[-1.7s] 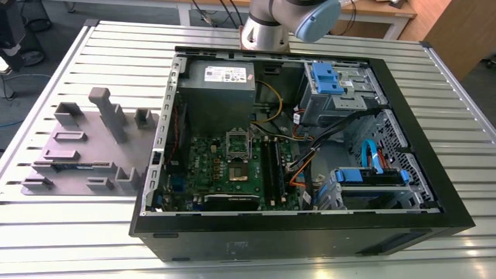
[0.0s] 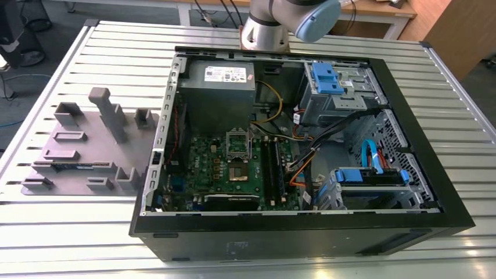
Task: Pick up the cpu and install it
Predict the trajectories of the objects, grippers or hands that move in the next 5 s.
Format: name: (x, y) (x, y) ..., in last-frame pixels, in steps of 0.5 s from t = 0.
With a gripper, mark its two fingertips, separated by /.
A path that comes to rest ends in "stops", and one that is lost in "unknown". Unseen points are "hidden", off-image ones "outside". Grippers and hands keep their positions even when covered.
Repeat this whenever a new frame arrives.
silver square CPU: (0, 65) (1, 63) (5, 61) (9, 62) (15, 63) (20, 63) (25, 64) (31, 64) (36, 65) (42, 65) (48, 65)
gripper: (28, 81)/(1, 80) (31, 81)/(4, 80) (35, 81)/(8, 80) (39, 81)/(12, 80) (44, 81)/(18, 80) (49, 81)/(23, 80) (54, 81)/(28, 81) (59, 81)/(33, 81) (64, 81)/(38, 81) (69, 82)/(43, 81) (74, 82)/(48, 81)

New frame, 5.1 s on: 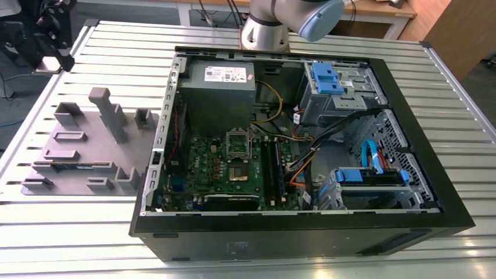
silver square CPU: (49, 65) (55, 66) (62, 66) (70, 67) (78, 67) (87, 67) (96, 68) (104, 68) (112, 69) (120, 69) (128, 70)
gripper: (75, 82)/(49, 81) (80, 82)/(54, 81) (86, 82)/(61, 81) (93, 82)/(67, 81) (100, 82)/(75, 81) (109, 82)/(84, 82) (117, 82)/(92, 82) (125, 82)/(100, 82) (132, 82)/(107, 82) (139, 83)/(114, 82) (147, 83)/(122, 82)

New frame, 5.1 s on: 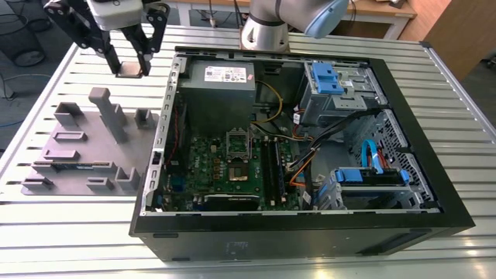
silver square CPU: (129, 70) (137, 70) (144, 70) (151, 71) (159, 71) (166, 72) (174, 72) (181, 72) (188, 72) (195, 73) (202, 73)
gripper: (148, 83)/(123, 82) (155, 83)/(130, 82) (161, 83)/(136, 82) (168, 83)/(143, 83) (175, 83)/(150, 83) (182, 83)/(157, 83) (189, 83)/(164, 83) (196, 84)/(172, 83) (202, 84)/(178, 83) (208, 84)/(184, 83) (215, 84)/(191, 83)

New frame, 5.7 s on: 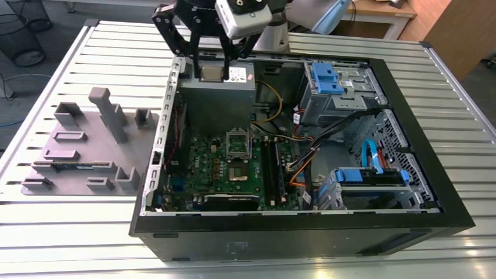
silver square CPU: (212, 74) (218, 74) (225, 75) (232, 75) (236, 75) (239, 75) (239, 76) (239, 77) (239, 80) (239, 83) (238, 88)
gripper: (225, 84)/(201, 83) (230, 84)/(207, 83) (237, 84)/(214, 84) (244, 84)/(220, 84) (249, 84)/(226, 84) (250, 84)/(227, 84) (250, 84)/(227, 84) (250, 85)/(227, 85) (250, 88)/(227, 88) (250, 91)/(227, 91) (250, 95)/(227, 95)

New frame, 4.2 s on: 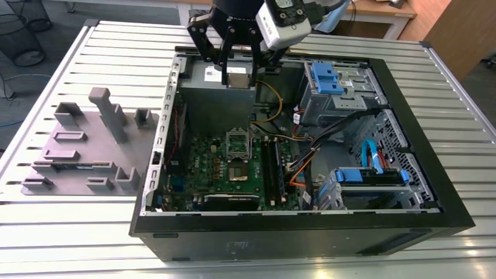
silver square CPU: (239, 81) (239, 85) (238, 90) (238, 95) (237, 100) (237, 105) (237, 109) (237, 111) (237, 113) (237, 116) (236, 118)
gripper: (250, 89)/(227, 89) (250, 93)/(227, 92) (250, 97)/(227, 97) (250, 103)/(227, 102) (250, 108)/(227, 108) (250, 112)/(227, 111) (250, 115)/(227, 115) (250, 118)/(227, 118) (249, 121)/(227, 121) (249, 124)/(227, 123) (249, 126)/(227, 125)

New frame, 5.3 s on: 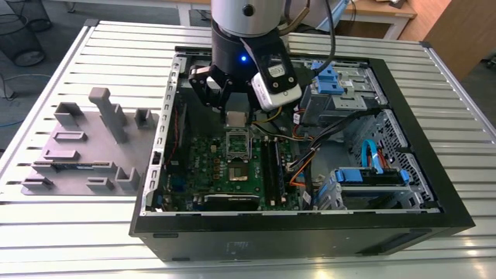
silver square CPU: (236, 119) (236, 121) (236, 122) (236, 124) (236, 125) (236, 125) (236, 126) (236, 128) (236, 130) stops
gripper: (249, 127)/(227, 126) (249, 129)/(227, 128) (249, 130)/(227, 130) (249, 131)/(227, 131) (249, 133)/(227, 132) (249, 133)/(227, 133) (249, 134)/(227, 133) (248, 135)/(227, 135) (248, 137)/(227, 137) stops

